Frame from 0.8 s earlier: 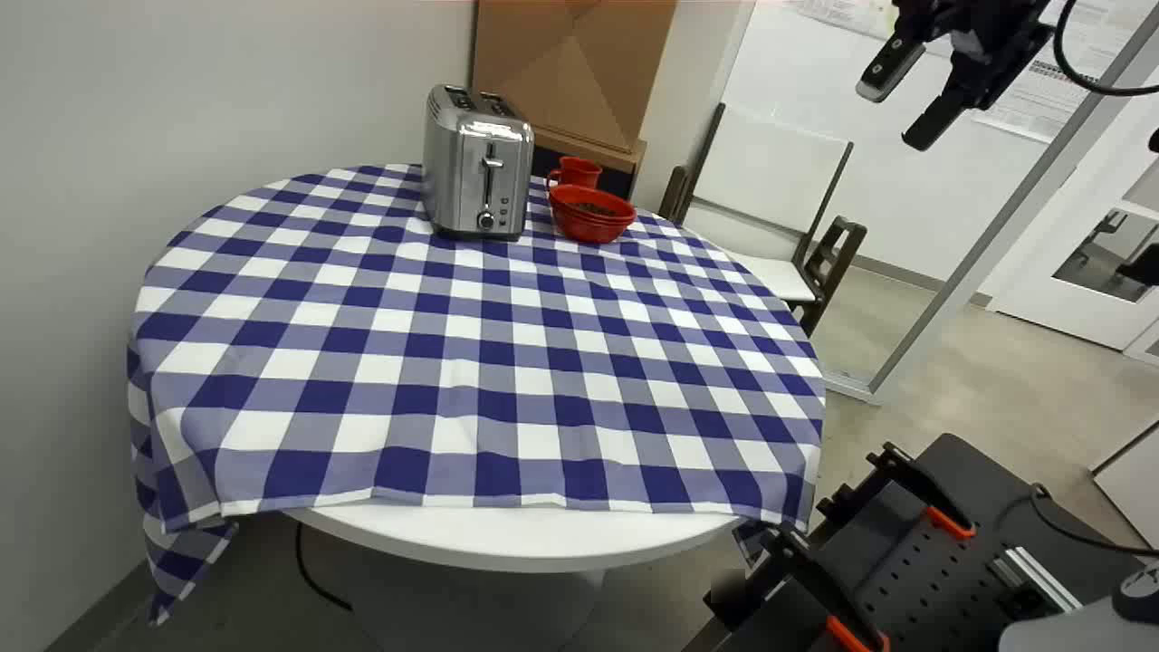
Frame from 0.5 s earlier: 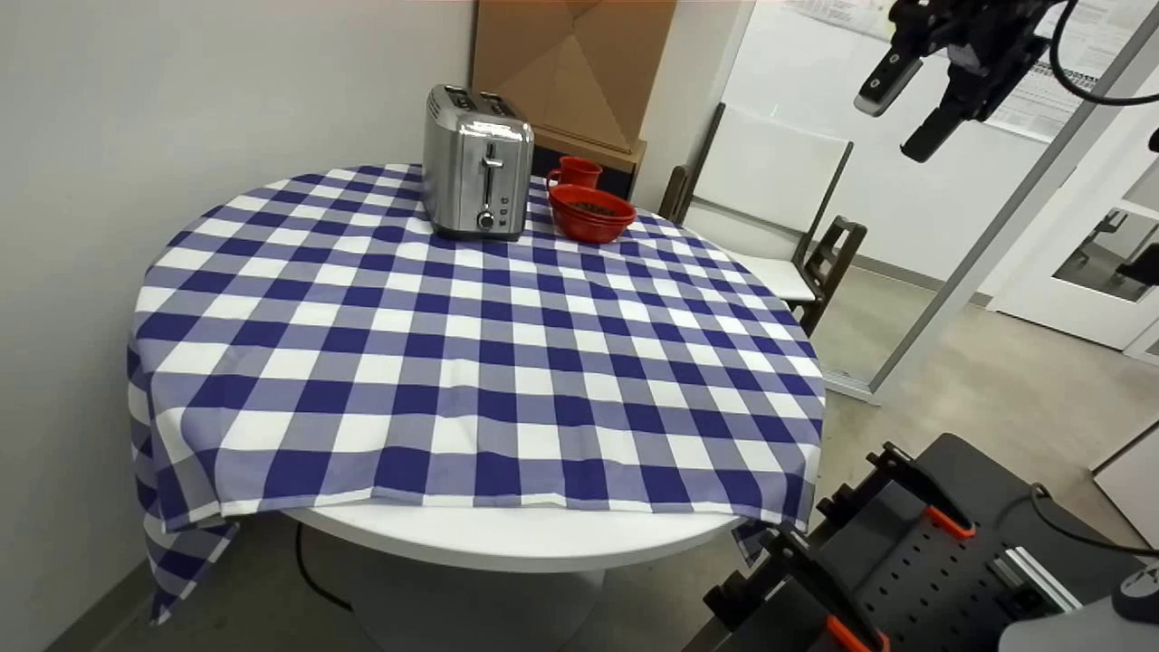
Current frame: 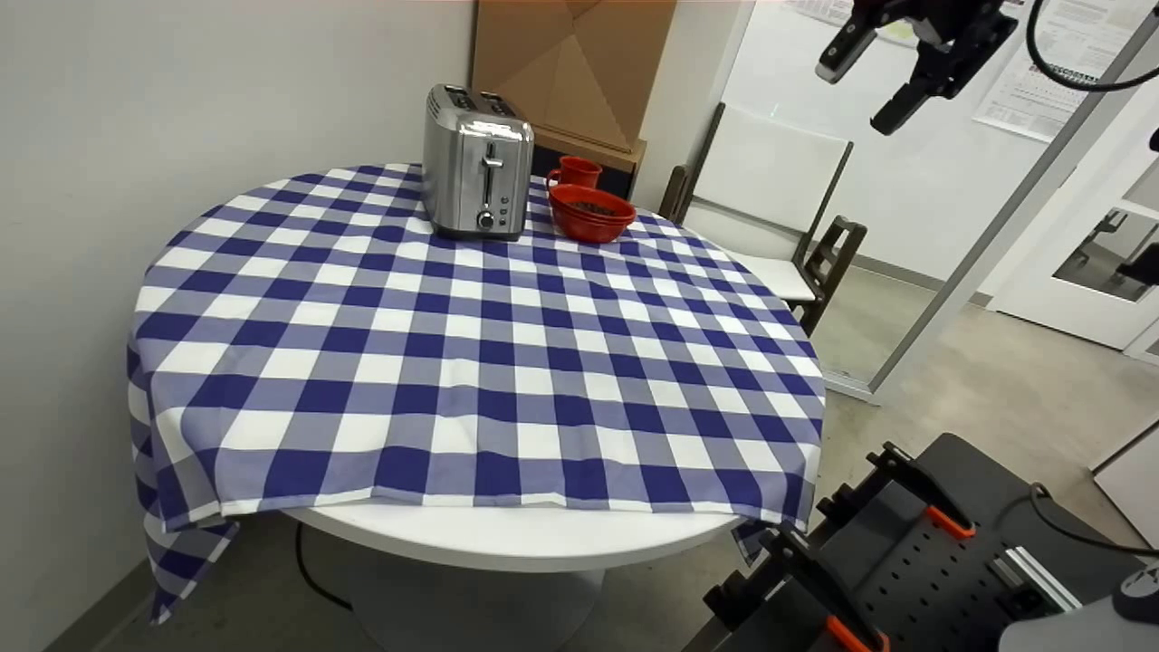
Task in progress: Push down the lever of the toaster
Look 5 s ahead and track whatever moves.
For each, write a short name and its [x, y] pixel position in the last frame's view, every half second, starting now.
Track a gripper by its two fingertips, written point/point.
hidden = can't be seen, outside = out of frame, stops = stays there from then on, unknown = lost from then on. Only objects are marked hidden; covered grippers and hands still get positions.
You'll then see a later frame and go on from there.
black toaster lever: [493, 163] [493, 163] [493, 163] [493, 163] [492, 166] [491, 179] [490, 191] stops
gripper: [872, 128]/[821, 82] [770, 71]/[707, 28] [658, 48]/[599, 25] [570, 74]/[550, 70] [522, 115]/[521, 115] [499, 154]/[498, 154] [492, 186]/[491, 186] [490, 197]/[490, 197] [498, 196]/[471, 191] [565, 131]/[501, 113] [620, 97]/[552, 82]

